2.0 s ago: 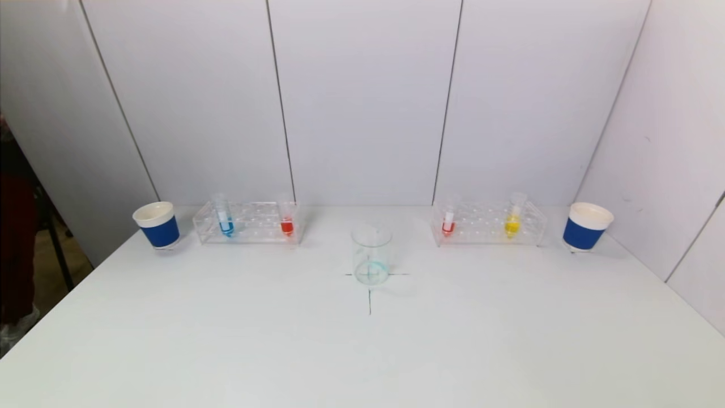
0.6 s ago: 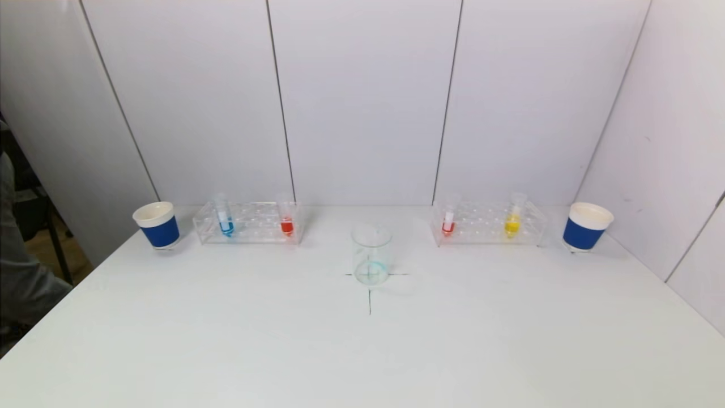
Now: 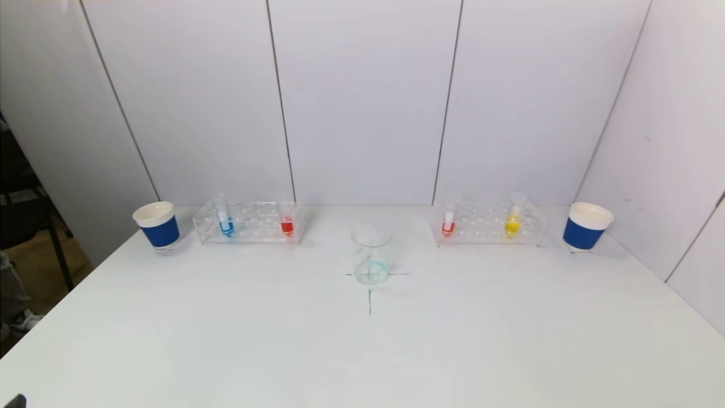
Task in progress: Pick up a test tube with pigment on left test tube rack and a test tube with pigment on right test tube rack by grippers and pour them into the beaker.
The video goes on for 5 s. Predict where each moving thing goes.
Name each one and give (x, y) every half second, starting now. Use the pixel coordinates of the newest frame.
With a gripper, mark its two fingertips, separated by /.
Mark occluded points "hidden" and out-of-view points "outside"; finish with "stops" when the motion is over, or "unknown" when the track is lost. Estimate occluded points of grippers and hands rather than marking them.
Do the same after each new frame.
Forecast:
robot's left gripper: outside/(1, 391) outside/(80, 226) (108, 196)/(172, 198) (162, 194)/(213, 194) (182, 205)/(227, 205) (192, 215)/(235, 215) (198, 212)/(239, 212) (199, 208)/(240, 208) (201, 207)/(240, 206) (202, 203)/(241, 202) (203, 198)/(242, 198)

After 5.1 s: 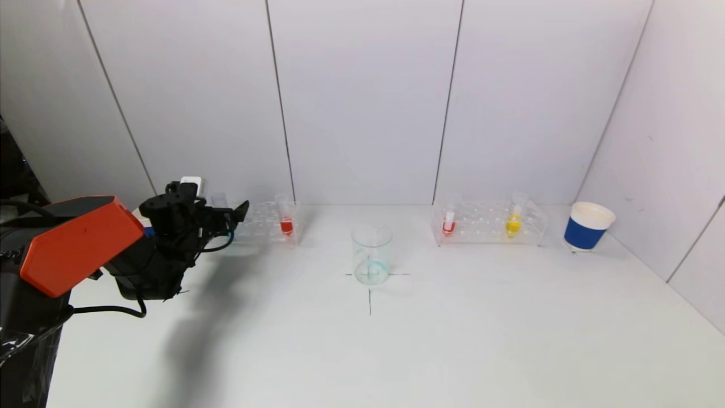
test tube with blue pigment: (224, 216) (224, 216) (224, 216) (224, 216) (224, 216) (221, 206) (215, 175) (215, 131) (251, 125) (302, 138) (324, 167)
robot's left gripper: (203, 198)/(242, 198) (204, 198)/(242, 197) (205, 198)/(240, 198) (218, 198)/(228, 198) (218, 198)/(228, 198) (216, 194)/(226, 194) (206, 159)/(216, 159) (202, 108)/(214, 108) (242, 90)/(254, 92) (303, 114)/(313, 118) (333, 147)/(341, 154)

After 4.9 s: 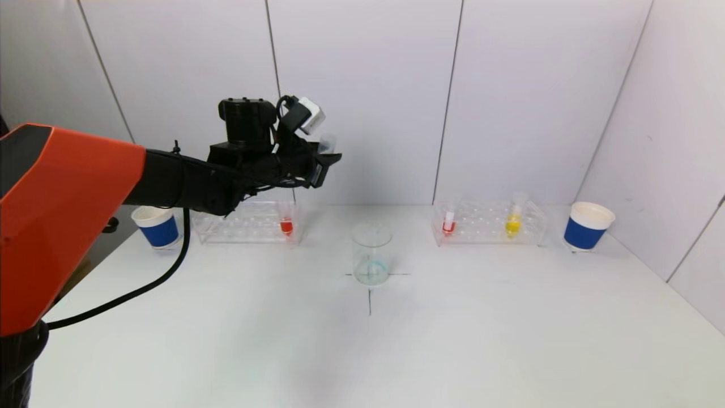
test tube with blue pigment: (321, 161) (332, 185) (346, 202) (351, 203) (355, 205) (355, 203) stops
robot's left gripper: (327, 138)/(336, 145) (342, 166)/(348, 176) (360, 186)/(363, 198) (366, 188)/(368, 200) (373, 190)/(375, 202) stops

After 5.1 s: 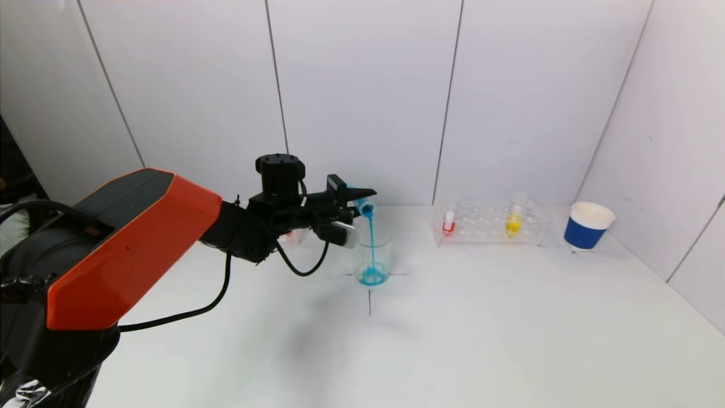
test tube with blue pigment: (357, 198) (358, 196) (358, 194) (359, 193) (359, 193) (358, 194) (349, 182) (322, 163) (280, 150) (236, 138) (163, 139)
robot's left gripper: (374, 188)/(373, 199) (374, 187)/(373, 197) (375, 186)/(372, 196) (375, 185)/(372, 194) (375, 185)/(372, 195) (375, 185)/(373, 195) (369, 178)/(368, 189) (343, 139)/(349, 150) (306, 107)/(317, 115) (234, 116)/(247, 119) (154, 117)/(169, 118)

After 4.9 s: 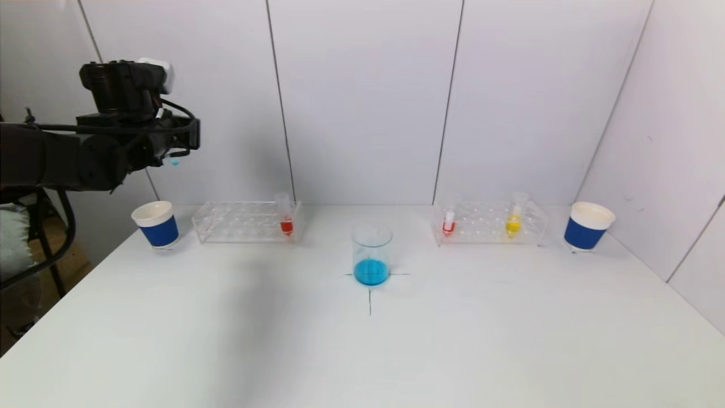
test tube with blue pigment: (173, 136) (134, 149) (133, 170) (138, 184) (147, 196) (152, 203) (153, 206) (153, 207) (153, 209) (156, 218) (156, 219)
robot's left gripper: (172, 114)/(186, 115) (123, 127)/(138, 127) (124, 150)/(138, 149) (126, 166)/(139, 165) (136, 178)/(148, 176) (139, 185)/(151, 184) (139, 189)/(151, 188) (139, 189)/(151, 188) (131, 190)/(158, 186) (118, 188)/(167, 182) (115, 162)/(168, 158)

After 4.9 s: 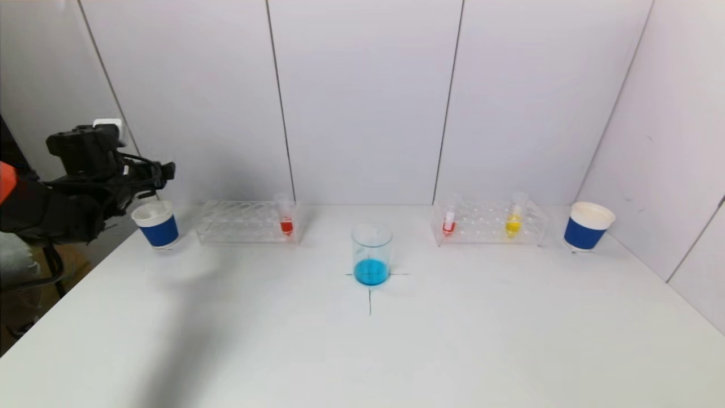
robot's left gripper: (115, 166)/(167, 161) (113, 134)/(176, 135) outside/(88, 152) outside outside outside outside outside outside stops

